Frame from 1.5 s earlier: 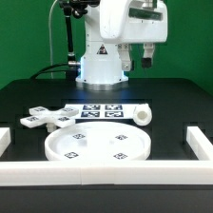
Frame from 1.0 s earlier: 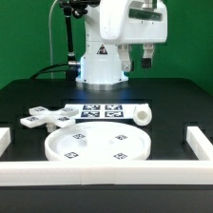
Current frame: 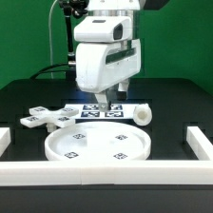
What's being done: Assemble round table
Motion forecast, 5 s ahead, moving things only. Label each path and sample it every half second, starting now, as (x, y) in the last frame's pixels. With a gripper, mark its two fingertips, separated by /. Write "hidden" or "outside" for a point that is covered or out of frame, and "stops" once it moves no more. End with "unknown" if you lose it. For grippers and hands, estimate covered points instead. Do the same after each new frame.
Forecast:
white round tabletop: (98, 143) (98, 143) (98, 143) (98, 143) (102, 144) (128, 144) (136, 145) stops
gripper: (107, 110)/(120, 101) (94, 140)/(108, 127) (89, 149)/(104, 135) (93, 146)/(102, 138) (97, 148)/(105, 139) (121, 148)/(129, 139) (136, 147)/(144, 139) (132, 149)/(143, 138) (127, 131)/(144, 121) (129, 113)/(148, 105) (127, 111)/(152, 105)

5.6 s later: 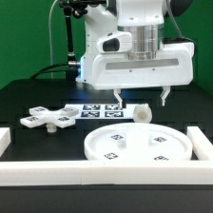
white cylindrical table leg: (142, 114) (142, 114) (142, 114) (142, 114) hidden hidden hidden hidden (149, 90) (149, 82) (142, 91)
gripper: (127, 108)/(158, 106) (128, 109)/(158, 107) (129, 111)/(158, 110) (130, 114)/(159, 113) (128, 117)/(157, 116) (132, 118)/(153, 118) (134, 118)/(152, 117) (137, 90)/(156, 87) (139, 94)/(159, 91) (139, 85)/(160, 81) (133, 87)/(155, 84)

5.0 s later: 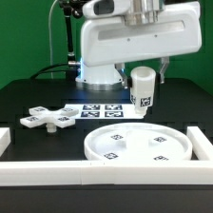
white cylindrical table leg: (142, 91) (138, 93) (137, 100) (138, 104) (138, 108) (139, 113) (139, 117) (137, 118) stops
gripper: (133, 87)/(155, 84) (124, 83)/(148, 81) (125, 90)/(148, 89) (130, 94)/(152, 93) (128, 99)/(150, 97) (130, 104)/(152, 102) (129, 110)/(151, 108) (123, 110)/(156, 108) (121, 98)/(156, 96) (123, 98)/(157, 95) (122, 104)/(156, 98)

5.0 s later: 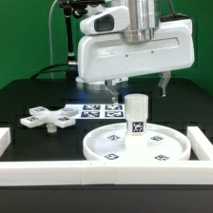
white cylindrical table leg: (136, 118) (136, 118) (136, 118) (137, 118) (139, 119) (139, 119) (141, 119) stops
gripper: (122, 104)/(156, 98) (117, 110)/(152, 104) (126, 108)/(148, 105) (127, 108)/(149, 106) (128, 107)/(148, 108) (130, 106)/(145, 109) (138, 106)/(142, 110) (140, 105)/(143, 112) (136, 107)/(153, 111) (126, 109)/(160, 109) (125, 111)/(161, 107)

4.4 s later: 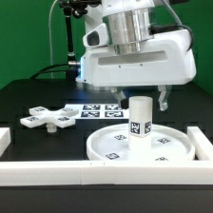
gripper: (128, 108)/(159, 109) (125, 111)/(162, 107) (128, 113)/(162, 107) (128, 114)/(155, 106) (131, 114)/(148, 106) (142, 116)/(143, 108) (148, 117)/(137, 109) (142, 117)/(136, 111) (138, 116)/(142, 111) (136, 116)/(149, 112) (131, 116)/(151, 113)

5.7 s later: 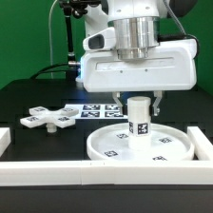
gripper: (129, 115)/(151, 115) (130, 114)/(149, 115) (138, 113)/(146, 116) (142, 112)/(144, 117) (139, 111)/(153, 116) (131, 113)/(158, 114) (130, 113)/(165, 111) (128, 115)/(162, 109) (135, 116)/(160, 108) (137, 119)/(149, 109) (144, 119)/(139, 109)

